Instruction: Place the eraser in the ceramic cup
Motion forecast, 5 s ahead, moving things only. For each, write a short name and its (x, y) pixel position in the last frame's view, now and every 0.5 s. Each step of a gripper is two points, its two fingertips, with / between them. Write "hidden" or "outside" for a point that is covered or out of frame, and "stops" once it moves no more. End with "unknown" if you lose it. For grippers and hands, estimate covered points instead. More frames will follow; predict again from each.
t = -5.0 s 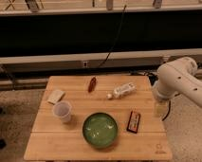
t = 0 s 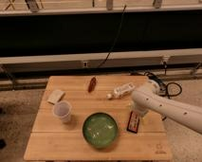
robot's right gripper: (143, 125)/(127, 109) (144, 125)/(127, 111) (145, 126)/(127, 113) (145, 125)/(127, 113) (146, 125)/(127, 114) (146, 125)/(128, 114) (147, 125)/(128, 114) (147, 125)/(129, 114) (147, 124)/(129, 114) (142, 121)/(135, 117) (140, 118)/(137, 116)

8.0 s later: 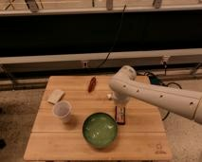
black eraser with orange label: (120, 115) (120, 115) (120, 115) (120, 115) (120, 115) (120, 113) (118, 108) (113, 103) (98, 97) (81, 97) (69, 102)
robot's right gripper: (126, 110)/(111, 108) (127, 113)/(106, 111) (128, 115)/(107, 112) (129, 116)/(109, 112) (128, 117)/(112, 113) (122, 115)/(118, 114) (120, 110)/(118, 110) (114, 101)/(112, 101) (98, 96)/(97, 96) (79, 95)/(78, 95) (70, 101)/(68, 101)

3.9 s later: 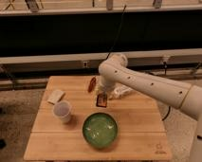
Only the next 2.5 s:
black eraser with orange label: (102, 97) (83, 95) (70, 101) (65, 106) stops
robot's right gripper: (102, 97)/(101, 97) (83, 94)/(82, 94) (71, 100)/(69, 100) (67, 104)/(59, 105) (72, 102)/(50, 106) (73, 100)/(50, 106)

